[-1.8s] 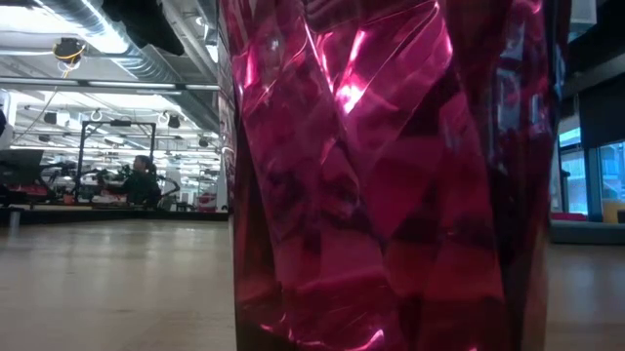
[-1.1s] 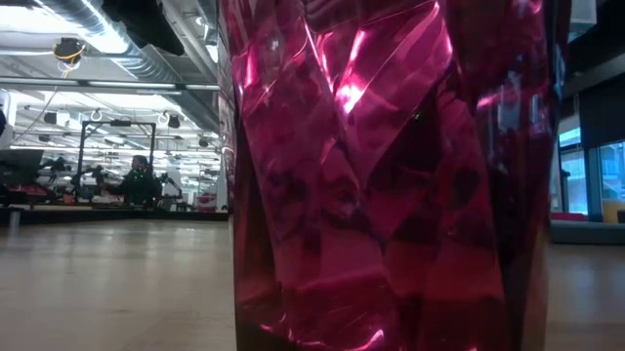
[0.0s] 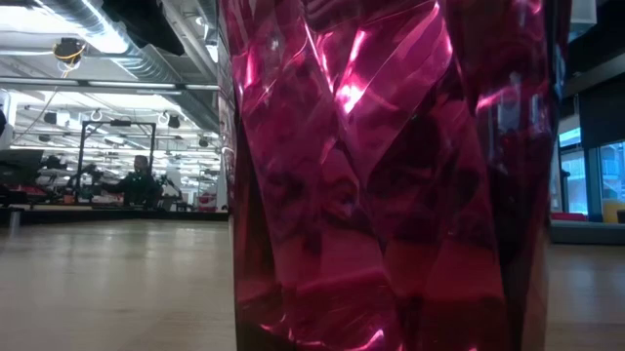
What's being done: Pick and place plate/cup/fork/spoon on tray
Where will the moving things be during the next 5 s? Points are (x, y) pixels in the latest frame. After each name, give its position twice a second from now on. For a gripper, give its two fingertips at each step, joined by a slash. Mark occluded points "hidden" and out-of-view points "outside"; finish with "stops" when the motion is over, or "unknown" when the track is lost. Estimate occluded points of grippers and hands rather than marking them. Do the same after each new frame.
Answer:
robot's left gripper: (183, 54)/(183, 53) (183, 54)/(182, 53) (182, 54)/(181, 52) (173, 51)/(172, 49) (166, 53)/(164, 51) stops
robot's right gripper: (449, 193)/(454, 192) (439, 190)/(439, 191) (455, 119)/(455, 120) (430, 63)/(428, 72) (417, 15)/(411, 31) (412, 31)/(407, 42) outside/(381, 7) outside/(380, 16) (377, 16)/(380, 33) (390, 10)/(392, 29) (391, 26)/(393, 44)

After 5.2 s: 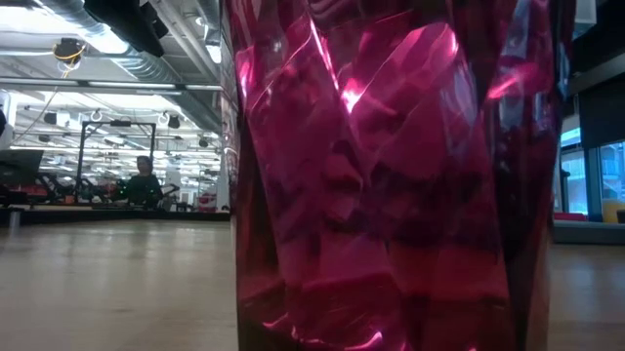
magenta faceted cup: (396, 156) (401, 156) (406, 155) (402, 152) (425, 130) (435, 94) (436, 56) (470, 98) (487, 129) (492, 140) (493, 151)
robot's left gripper: (163, 56)/(161, 54) (163, 56)/(161, 54) (163, 56)/(161, 54) (163, 56)/(161, 54) (163, 56)/(161, 54) (163, 57)/(161, 55) (162, 57)/(160, 55) (168, 53)/(166, 51) (187, 43)/(185, 42) stops
robot's right gripper: (392, 27)/(392, 44) (390, 33)/(391, 50) (382, 58)/(383, 73) (372, 95)/(372, 102) (399, 118)/(400, 119) (409, 72)/(409, 72) (423, 45)/(423, 45) (478, 84)/(479, 84) (510, 112)/(511, 112) (500, 123)/(501, 123) (497, 128)/(498, 128)

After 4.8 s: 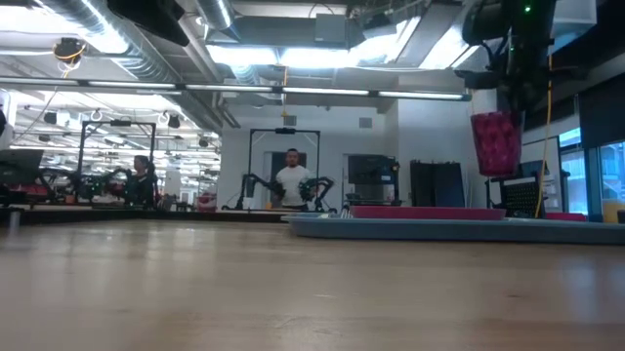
magenta faceted cup: (497, 143) (484, 166) (483, 180) (482, 195) (487, 196) stops
pink plate: (428, 214) (428, 214) (419, 214) (411, 214) stops
robot's left gripper: (187, 45)/(186, 44) (187, 46)/(185, 44) (186, 46)/(185, 45) (184, 49)/(182, 48) (184, 48)/(182, 47) (184, 48)/(182, 47) (187, 51)/(185, 50) (197, 76)/(196, 75) (212, 86)/(211, 85) stops
robot's right gripper: (504, 124)/(505, 124) (490, 146)/(491, 146) (493, 165)/(494, 164) (489, 180)/(490, 180) (494, 180)/(498, 180) (491, 178)/(499, 178) (489, 155)/(497, 155) (473, 138)/(475, 139) (442, 159)/(442, 159) (428, 201)/(428, 201) (434, 216)/(434, 216)

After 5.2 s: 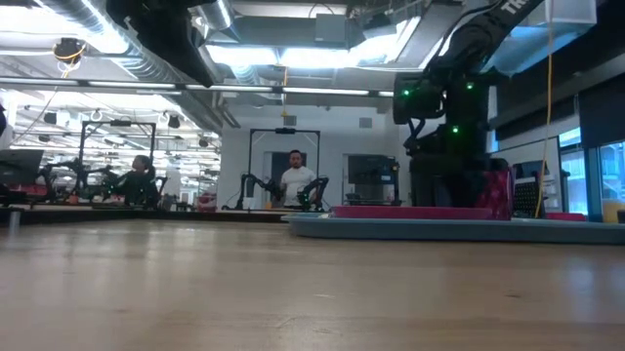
magenta faceted cup: (488, 196) (488, 196) (488, 196) (488, 196) (488, 196) (488, 196) (484, 196) (477, 196) (470, 196) (464, 195) (457, 195)
light blue tray: (463, 229) (463, 229) (463, 229) (463, 229) (463, 229) (463, 229) (455, 230) (443, 230) (430, 231) (415, 232) (399, 233)
pink plate: (411, 214) (414, 214) (417, 214) (420, 214) (420, 214) (420, 214) (413, 214) (403, 214) (392, 214) (379, 213) (365, 213)
robot's left gripper: (211, 86)/(210, 85) (211, 86)/(210, 85) (212, 87)/(212, 86) (249, 101)/(249, 100) (303, 150)/(303, 150) (306, 207)/(306, 207) (299, 224)/(299, 224) (274, 238)/(274, 238) (247, 248)/(247, 248) (203, 246)/(203, 246) (181, 249)/(181, 249)
robot's right gripper: (445, 217)/(445, 217) (466, 217)/(466, 217) (450, 193)/(450, 193) (495, 179)/(495, 179) (526, 222)/(527, 222) (517, 226)/(518, 226) (517, 229)/(517, 229) (510, 233)/(510, 233) (491, 232)/(491, 232) (469, 237)/(469, 237) (480, 237)/(480, 237)

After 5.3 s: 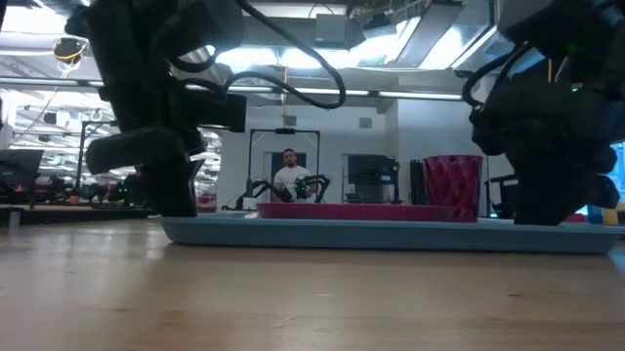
light blue tray: (390, 234) (379, 237) (369, 238) (366, 238) (365, 238) (364, 238) stops
pink plate: (356, 213) (346, 213) (340, 213) (338, 213) stops
robot's left gripper: (171, 250)/(171, 250) (143, 254)/(143, 254) (136, 248)/(136, 248) (139, 224)/(139, 224) (141, 222)/(141, 222) (141, 222)/(141, 222) (142, 221)/(142, 221) (142, 221)/(142, 221) (155, 160)/(155, 160) (165, 51)/(165, 51) (136, 53)/(136, 53)
robot's right gripper: (495, 238)/(495, 238) (492, 249)/(492, 249) (490, 242)/(490, 242) (481, 231)/(481, 231) (515, 242)/(515, 242) (507, 238)/(508, 238) (511, 244)/(511, 244) (501, 238)/(501, 238) (456, 173)/(456, 173) (456, 93)/(456, 93) (475, 68)/(475, 68)

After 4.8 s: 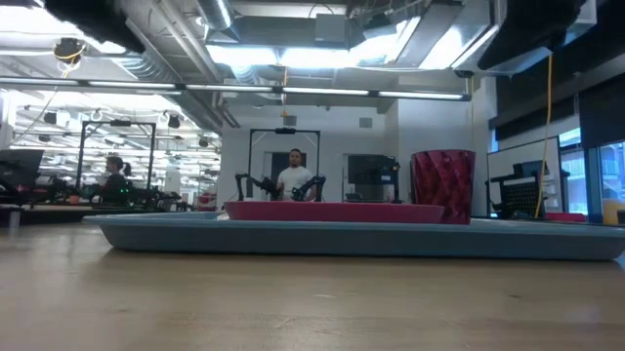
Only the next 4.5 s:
robot's left gripper: (147, 50)/(147, 50) (121, 35)/(121, 35) (111, 2)/(111, 2) outside outside outside (115, 2)/(115, 2) (97, 6)/(97, 6) outside (89, 5)/(89, 5)
robot's right gripper: (467, 69)/(467, 69) (483, 69)/(483, 69) (486, 57)/(486, 57) (493, 45)/(493, 45) (502, 38)/(502, 38) (503, 30)/(502, 30) (506, 31)/(506, 31) (513, 39)/(513, 40) (513, 61)/(513, 61) (514, 60)/(512, 62)

